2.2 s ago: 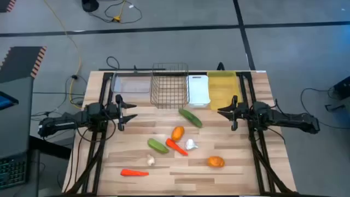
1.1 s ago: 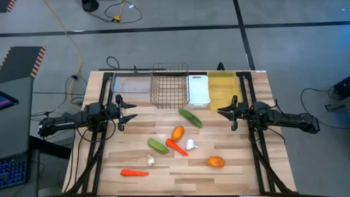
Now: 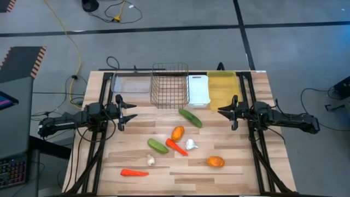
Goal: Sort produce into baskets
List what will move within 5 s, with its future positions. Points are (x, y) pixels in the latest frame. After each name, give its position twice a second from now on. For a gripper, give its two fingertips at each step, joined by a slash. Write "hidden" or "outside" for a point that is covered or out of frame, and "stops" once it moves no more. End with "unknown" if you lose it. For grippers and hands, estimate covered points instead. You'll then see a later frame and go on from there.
robot's right gripper: (218, 111)/(218, 108) (217, 111)/(219, 103) (223, 112)/(222, 102) (213, 130)/(210, 119) (205, 150)/(205, 139) (210, 167)/(211, 155) (215, 167)/(216, 156) (215, 166)/(217, 155) (214, 164)/(216, 155) (211, 162)/(212, 153) (209, 145)/(210, 137)

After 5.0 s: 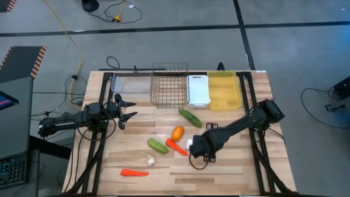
orange potato: hidden hidden (223, 101) (228, 96) (228, 95) (224, 95) (221, 95) stops
robot's left gripper: (136, 104)/(137, 112) (136, 104)/(137, 112) (136, 105)/(137, 112) (136, 104)/(137, 112) (136, 104)/(137, 112) (136, 105)/(137, 112) (136, 109)/(136, 117) (135, 121)/(133, 129) (139, 147)/(136, 155) (138, 164)/(136, 172) (140, 169)/(137, 178)
robot's right gripper: (209, 145)/(210, 137) (211, 121)/(212, 113) (221, 98)/(224, 91) (225, 96)/(229, 89) stops

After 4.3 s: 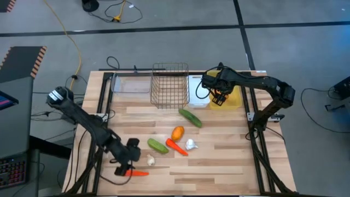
orange carrot: (134, 173) (134, 173) (134, 173) (134, 172) (136, 168) (146, 140) (158, 108) (164, 99) (166, 97) (166, 97) (168, 100)
robot's left gripper: (139, 160)/(136, 168) (138, 171)/(135, 179) (140, 168)/(138, 177) (141, 169)/(139, 176) (142, 167)/(141, 169) (152, 141)/(151, 143) (165, 104)/(166, 106) (171, 92)/(172, 95) (173, 87)/(175, 95) (175, 82)/(177, 90) (164, 83)/(166, 92)
robot's right gripper: (224, 96)/(230, 87) (224, 97)/(229, 88) (223, 98)/(229, 89) (221, 101)/(226, 92) (218, 107)/(222, 98) (207, 119)/(212, 109) (192, 128)/(197, 118) (183, 132)/(188, 122) (182, 135)/(186, 124) (181, 143)/(184, 132) (175, 153)/(178, 143)

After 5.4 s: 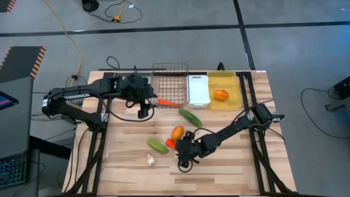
orange carrot: (176, 147) (176, 146) (176, 146) (176, 146) (174, 133) (173, 101) (174, 92) (171, 98) stops
robot's left gripper: (157, 97)/(157, 106) (154, 109)/(154, 117) (153, 115)/(153, 123) (152, 118)/(152, 126) (152, 117)/(152, 125) (152, 117)/(152, 125) (152, 117)/(152, 125) (152, 120)/(152, 128) (155, 130)/(152, 138) (159, 139)/(156, 147) (162, 142)/(158, 153)
robot's right gripper: (176, 155)/(179, 145) (177, 152)/(180, 143) (177, 152)/(179, 144) (177, 149)/(178, 146) (176, 137)/(177, 133) (174, 102)/(176, 99) (175, 94)/(177, 91) (173, 98)/(176, 94) stops

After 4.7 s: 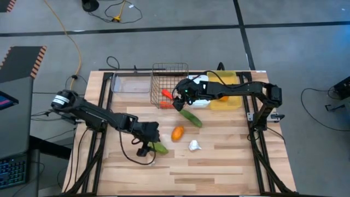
light green cucumber: (157, 146) (158, 146) (158, 146) (158, 143) hidden hidden (130, 84) (133, 85) (133, 86) stops
robot's left gripper: (160, 142)/(157, 151) (161, 141)/(157, 152) (159, 140)/(156, 148) (159, 140)/(157, 146) (153, 119)/(150, 125) (136, 94)/(135, 101) (129, 80)/(131, 85) (131, 78)/(134, 86) (128, 75)/(131, 84) (128, 75)/(133, 84) (125, 81)/(129, 89)
robot's right gripper: (173, 99)/(178, 93) (173, 99)/(178, 93) (173, 100)/(178, 94) (185, 109)/(189, 101) (193, 114)/(197, 106) (193, 116)/(197, 108) (193, 124)/(196, 115) (191, 131)/(194, 122) (193, 131)/(197, 123) (195, 126)/(199, 118) (197, 125)/(201, 118)

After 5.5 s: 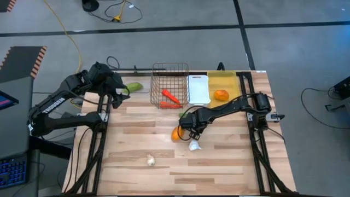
dark green cucumber: (191, 120) (180, 116) (169, 111) (158, 102) (150, 96) (149, 95) (148, 93) (143, 85) (130, 77) (134, 80) (137, 84)
robot's left gripper: (127, 88)/(130, 97) (126, 90)/(128, 100) (133, 99)/(134, 108) (145, 97)/(146, 106) (149, 94)/(150, 104) (155, 91)/(155, 102) (155, 93)/(155, 99) (147, 81)/(150, 87) (131, 73)/(136, 77) (130, 74)/(134, 79) (129, 74)/(136, 81)
robot's right gripper: (199, 126)/(202, 122) (200, 129)/(202, 125) (178, 122)/(180, 118) (166, 112)/(168, 108) (159, 107)/(160, 103) (157, 107)/(159, 102) (157, 108)/(159, 101) (162, 116)/(164, 108) (173, 131)/(174, 122) (182, 144)/(183, 135) (189, 143)/(191, 135)

